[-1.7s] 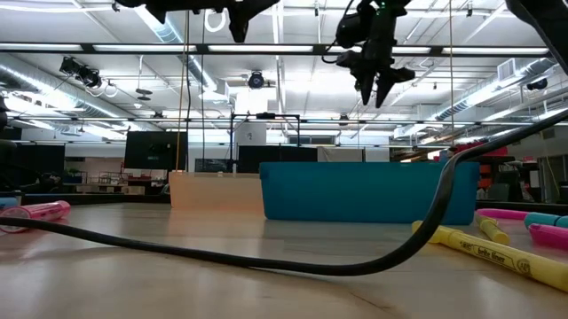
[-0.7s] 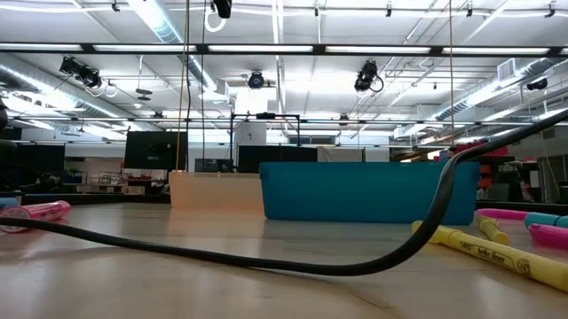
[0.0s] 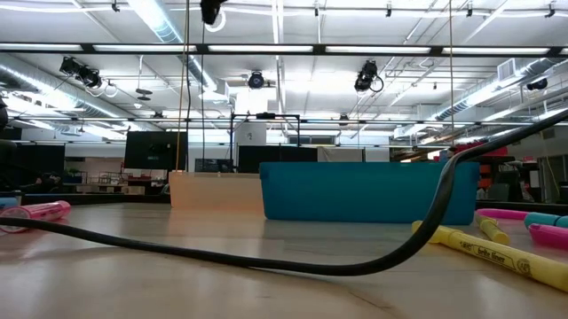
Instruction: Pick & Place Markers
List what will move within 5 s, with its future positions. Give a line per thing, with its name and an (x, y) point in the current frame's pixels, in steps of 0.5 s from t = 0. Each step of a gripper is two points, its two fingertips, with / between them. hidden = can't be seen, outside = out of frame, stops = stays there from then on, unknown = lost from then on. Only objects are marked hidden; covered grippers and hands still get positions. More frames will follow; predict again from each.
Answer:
robot's left gripper: outside outside outside (156, 0)/outside (129, 11)/outside (112, 56)/(67, 47) (95, 115)/(45, 112) (81, 144)/(27, 142) (71, 172)/(17, 168) (63, 220)/(11, 218) (55, 220)/(41, 220)

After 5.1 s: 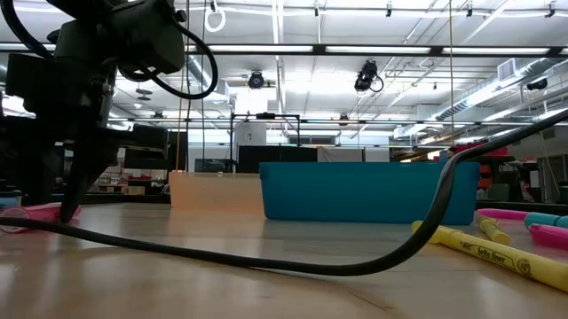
pink highlighter: (38, 216) (94, 200) (167, 159) (227, 95) (240, 48) hidden hidden hidden hidden hidden hidden
robot's left gripper: (54, 220)/(42, 220) (107, 202)/(96, 203) (168, 160)/(160, 162) (226, 98)/(221, 101) (241, 48)/(238, 51) outside outside outside outside outside outside

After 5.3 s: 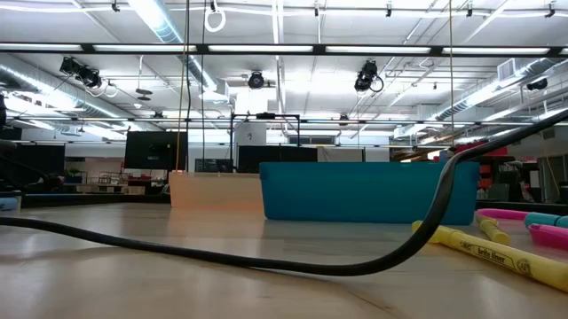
pink highlighter: hidden hidden hidden hidden hidden hidden (357, 79) (359, 107) (357, 129) hidden hidden
robot's right gripper: outside outside outside outside outside (348, 49)/(352, 50) (356, 81)/(359, 82) (356, 109)/(360, 109) (356, 132)/(360, 132) (360, 174)/(364, 173) (371, 196)/(375, 195)

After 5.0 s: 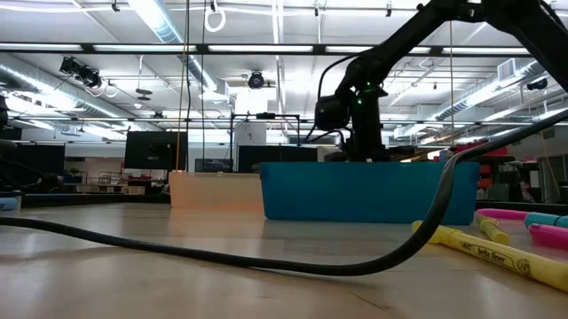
robot's left gripper: outside outside outside outside outside outside outside (209, 15)/(221, 3) (150, 25)/(169, 19) (91, 50)/(114, 50) outside/(31, 99)
robot's right gripper: (371, 196)/(375, 195) (365, 197)/(384, 194) (346, 155)/(366, 158) (315, 94)/(328, 106) outside/(292, 15) outside outside outside outside outside outside

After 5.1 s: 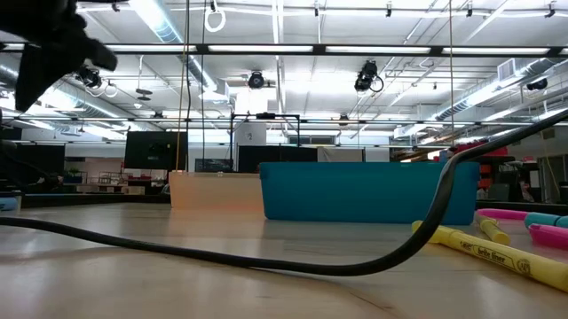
blue highlighter: (6, 204) (6, 204) (6, 204) (6, 204) (7, 204) (8, 204) (19, 199) (45, 188) (88, 168) (162, 124) (219, 80)
robot's left gripper: outside/(18, 109) outside outside outside outside outside outside outside/(2, 196) (60, 170)/(66, 170) (141, 122)/(145, 121) (198, 85)/(201, 82)

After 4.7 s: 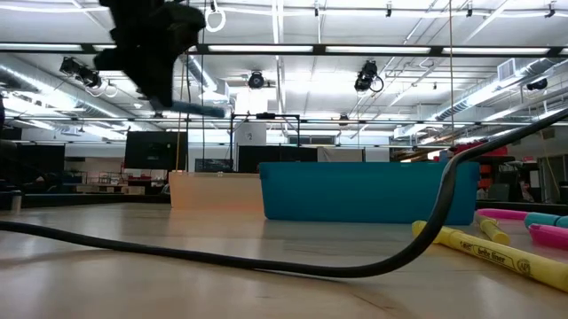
blue highlighter: (188, 108) (235, 67) hidden hidden hidden hidden hidden hidden hidden hidden hidden
robot's left gripper: (163, 109)/(167, 107) (213, 70)/(215, 68) (235, 27)/(237, 23) (240, 2)/outside outside outside outside outside outside outside outside

